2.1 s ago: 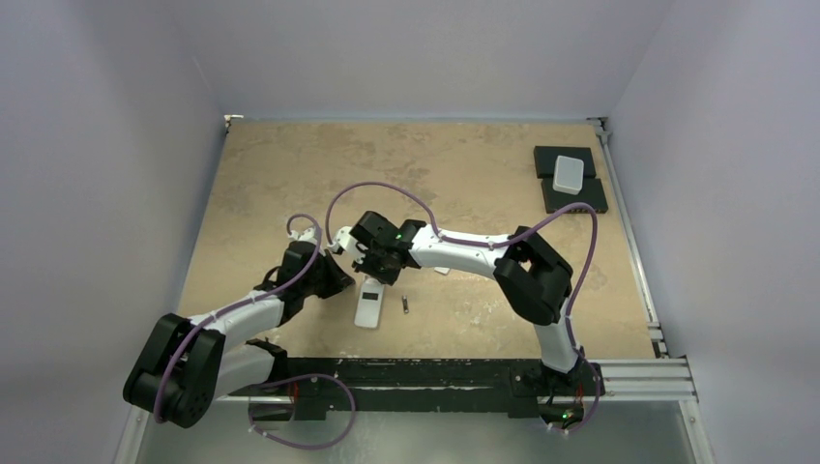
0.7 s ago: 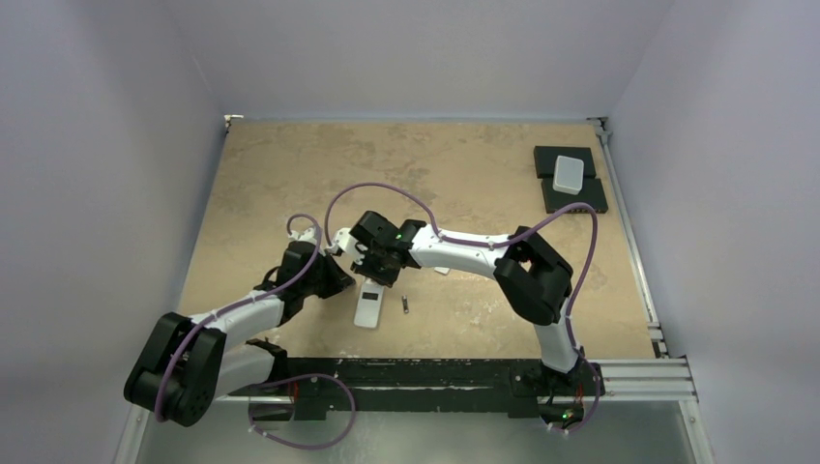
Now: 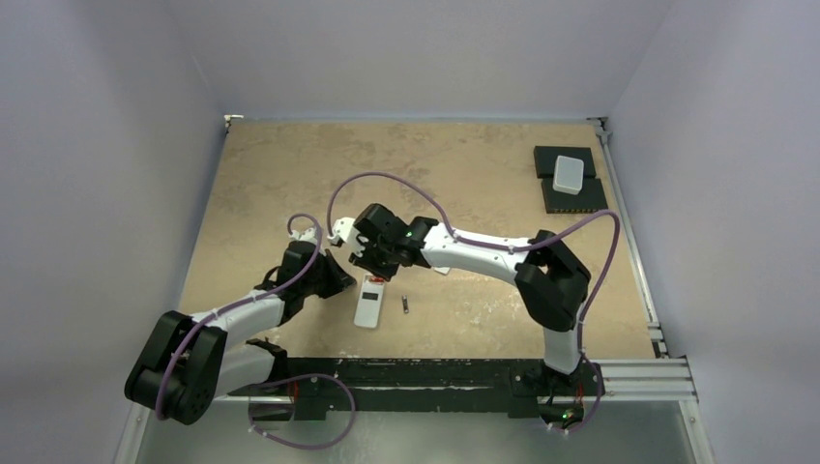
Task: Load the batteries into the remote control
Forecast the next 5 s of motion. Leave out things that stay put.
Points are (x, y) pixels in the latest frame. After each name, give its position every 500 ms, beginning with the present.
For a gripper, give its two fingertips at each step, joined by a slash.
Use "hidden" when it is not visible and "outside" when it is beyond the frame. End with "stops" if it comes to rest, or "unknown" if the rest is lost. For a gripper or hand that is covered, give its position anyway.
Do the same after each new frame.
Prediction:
robot's right gripper: (376, 274)/(379, 266) (387, 267)/(391, 259) (399, 261)/(407, 255) (406, 261)/(414, 257) (403, 270)/(413, 266) (391, 274)/(400, 272) (387, 279)/(397, 278) (384, 280)/(393, 280) (381, 278)/(390, 278) stops

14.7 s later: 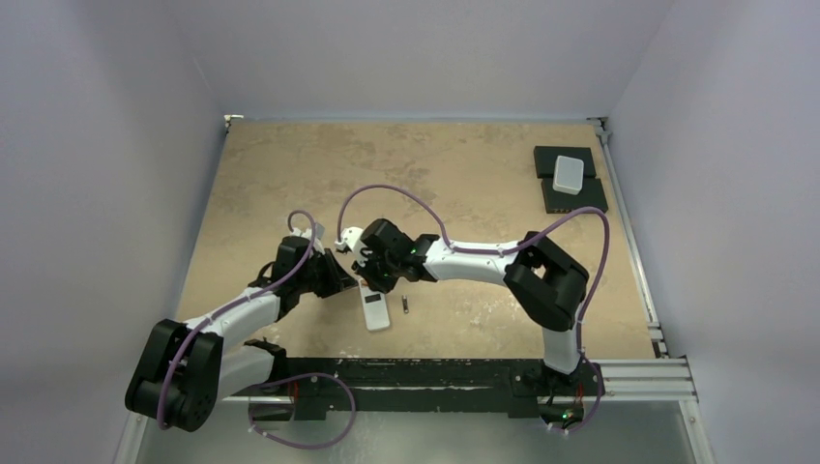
robot's right gripper: (372, 287)/(374, 283) (380, 275)/(382, 271) (387, 276)/(389, 272) (387, 283)/(389, 279) (384, 281)/(386, 277) stops

